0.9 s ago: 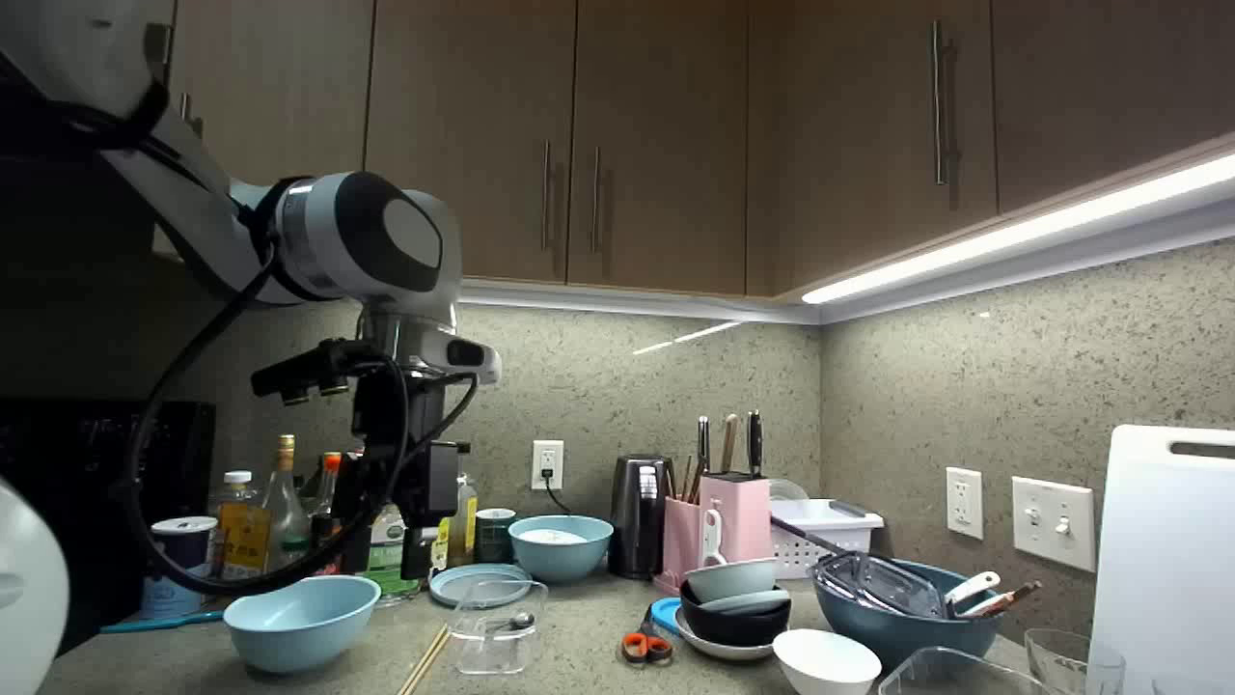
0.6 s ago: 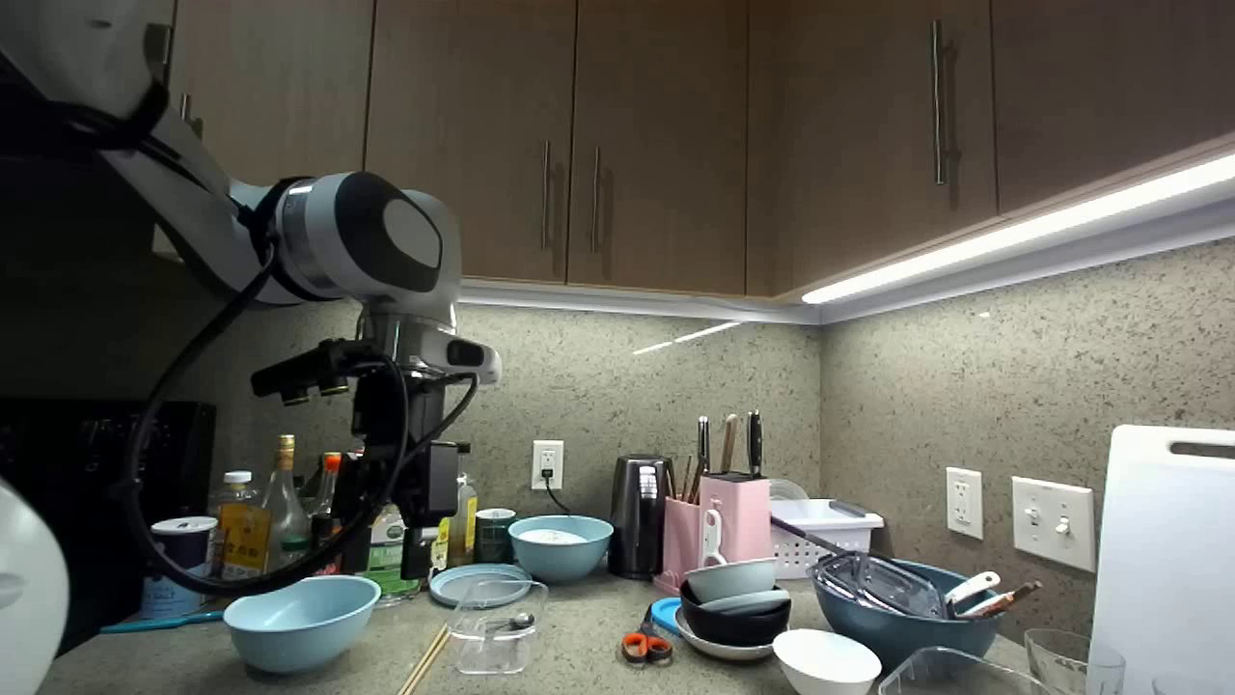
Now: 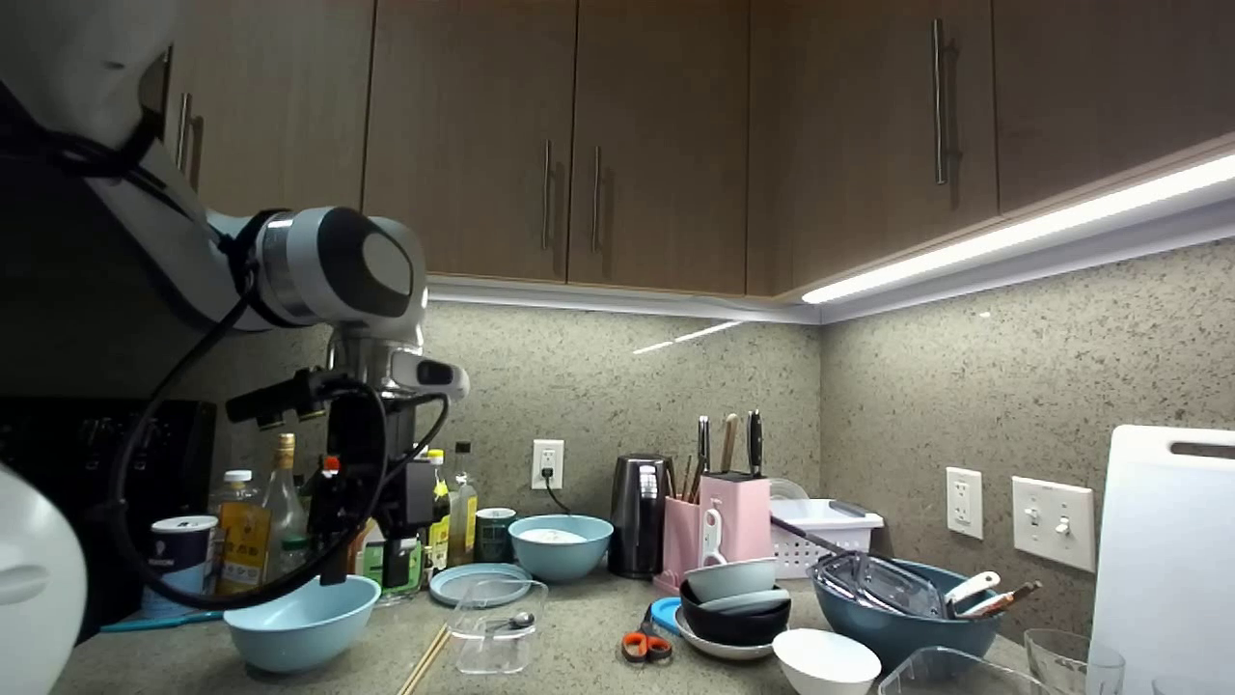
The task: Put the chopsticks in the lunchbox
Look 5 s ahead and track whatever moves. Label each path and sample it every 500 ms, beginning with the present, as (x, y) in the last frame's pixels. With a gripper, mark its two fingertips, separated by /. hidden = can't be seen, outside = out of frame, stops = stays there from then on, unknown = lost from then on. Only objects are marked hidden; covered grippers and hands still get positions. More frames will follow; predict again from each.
gripper: (394, 587)/(337, 587) (361, 610)/(309, 607) (377, 606)/(322, 607) (434, 620)/(376, 632) (431, 631)/(372, 642) (467, 675)/(406, 684) (462, 675)/(401, 684) outside (431, 693)/outside (411, 687)/(403, 687) (405, 687)/(397, 686)

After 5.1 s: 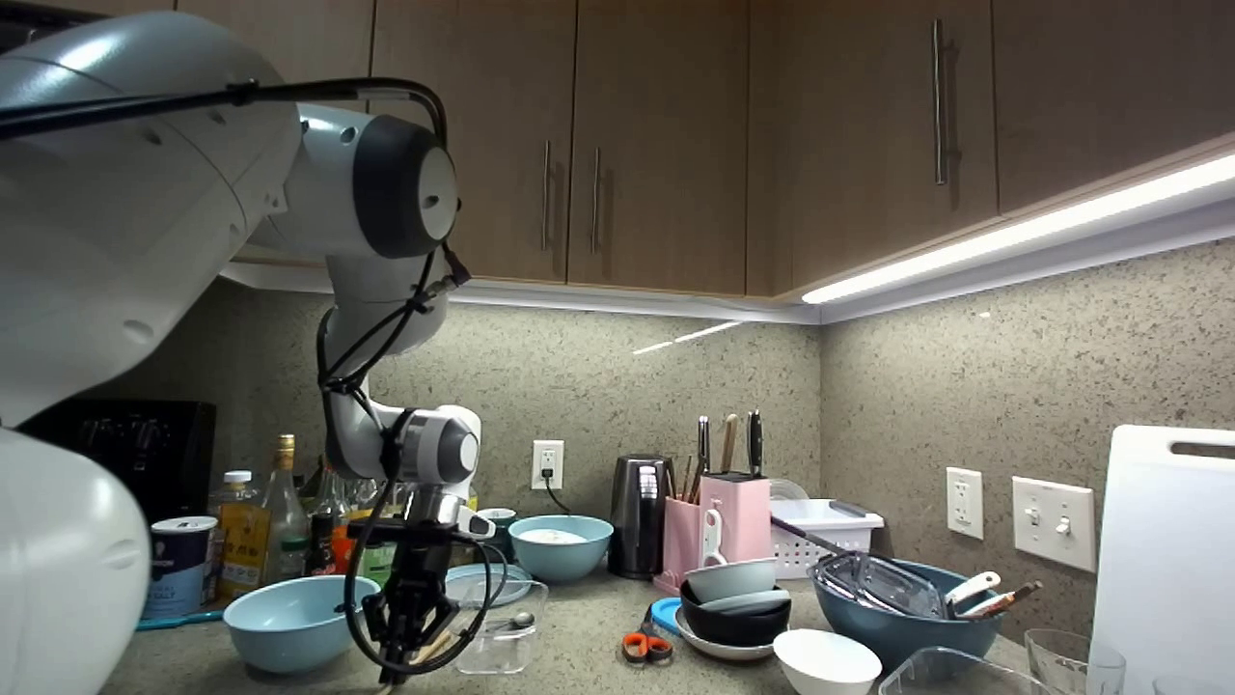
wooden chopsticks: (417, 660) (396, 641) (400, 618) (415, 597) (424, 595) (435, 594) (457, 594) (481, 600) (487, 607) stops
gripper: (397, 685)/(389, 684) (366, 662)/(359, 662) (359, 644)/(352, 644) (376, 614)/(370, 614) (388, 611)/(381, 611) (398, 597)/(391, 597) (414, 601)/(406, 600) (450, 601)/(442, 600) (466, 614)/(457, 612) (486, 618)/(450, 613) (493, 587)/(440, 581)

